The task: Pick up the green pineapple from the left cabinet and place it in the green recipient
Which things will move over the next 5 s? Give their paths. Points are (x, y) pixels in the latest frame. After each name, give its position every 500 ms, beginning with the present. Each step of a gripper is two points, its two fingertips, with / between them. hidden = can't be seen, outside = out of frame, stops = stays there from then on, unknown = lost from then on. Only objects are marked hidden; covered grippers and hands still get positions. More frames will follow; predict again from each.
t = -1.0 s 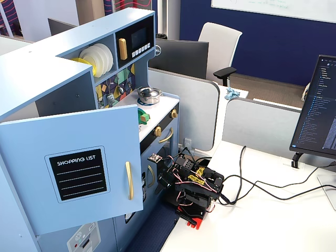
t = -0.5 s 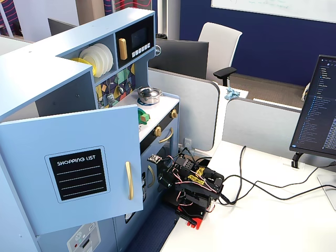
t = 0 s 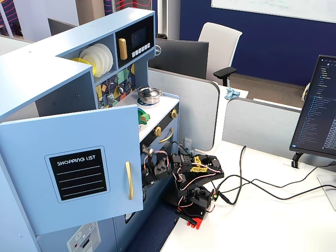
green toy pineapple: hidden hidden hidden hidden hidden hidden hidden hidden hidden (132, 120) (108, 107)
black robot gripper: (131, 190)/(133, 193) (123, 166)/(125, 177) (113, 164)/(116, 178) (103, 163)/(106, 179) (93, 162)/(97, 180) (86, 166)/(89, 178) (96, 162)/(98, 172) (110, 156)/(112, 165) (130, 147)/(131, 156) (131, 118)/(130, 127) (109, 106)/(106, 114)

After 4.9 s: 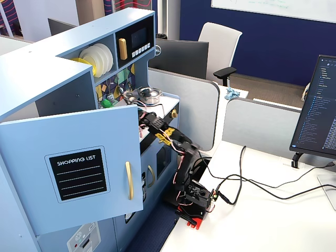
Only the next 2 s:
black robot gripper: (109, 104)/(106, 112) (108, 113)/(103, 125) (125, 132)/(126, 144) (143, 163)/(147, 170) (155, 191)/(158, 193)

